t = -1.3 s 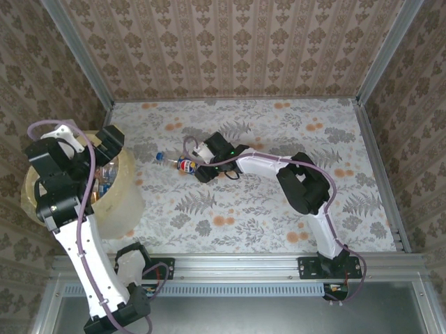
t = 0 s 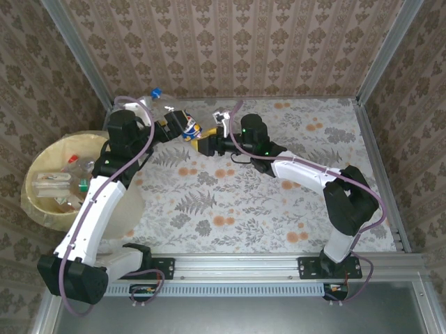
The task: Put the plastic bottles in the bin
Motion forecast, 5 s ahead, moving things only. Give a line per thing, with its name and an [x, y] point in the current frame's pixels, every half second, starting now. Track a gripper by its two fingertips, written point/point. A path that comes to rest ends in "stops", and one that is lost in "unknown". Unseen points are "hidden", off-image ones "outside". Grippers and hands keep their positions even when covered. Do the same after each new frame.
clear Pepsi bottle with blue cap: [185, 125] [170, 129] [153, 132] [122, 142] [67, 177] [62, 188] [73, 180] [79, 171] [81, 167] [85, 165] [88, 163]
robot's left gripper: [165, 122]/[184, 115] [169, 117]/[182, 112] [170, 117]/[180, 113] [105, 125]/[119, 118] [25, 183]/[40, 169] [40, 180]/[53, 170] [44, 190]/[69, 167] [50, 164]/[85, 140] [68, 167]/[94, 148] [63, 168]/[85, 154] [71, 163]/[101, 152]
robot's right gripper: [193, 142]/[200, 136] [190, 147]/[196, 141] [189, 149]/[197, 141] [207, 142]/[222, 125] [215, 153]/[230, 138] [215, 152]/[230, 137] [214, 151]/[229, 137] stops

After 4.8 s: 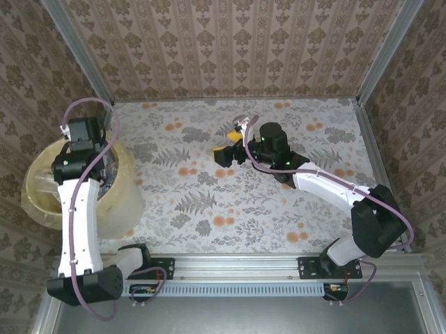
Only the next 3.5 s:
clear Pepsi bottle with blue cap: [88, 162] [88, 165] [88, 167] [89, 168] [89, 168] [85, 170] [78, 171] [68, 173]
cream bin with yellow liner: [82, 184] [82, 184] [82, 184] [82, 184] [82, 184] [78, 186] [73, 187] [68, 186]
robot's left gripper: [75, 163]/[99, 153] [58, 152]/[89, 137] [77, 158]/[96, 149] [99, 129]/[127, 122] [154, 122]/[182, 125] [128, 134]/[156, 133] [117, 116]/[146, 115] [134, 161]/[157, 160]
robot's right gripper: [212, 150]/[228, 136] [210, 148]/[225, 134] [204, 147]/[219, 133] [213, 140]/[233, 126] [289, 134]/[316, 136] [309, 155]/[333, 161] [297, 154]/[321, 154] [299, 153]/[323, 154]

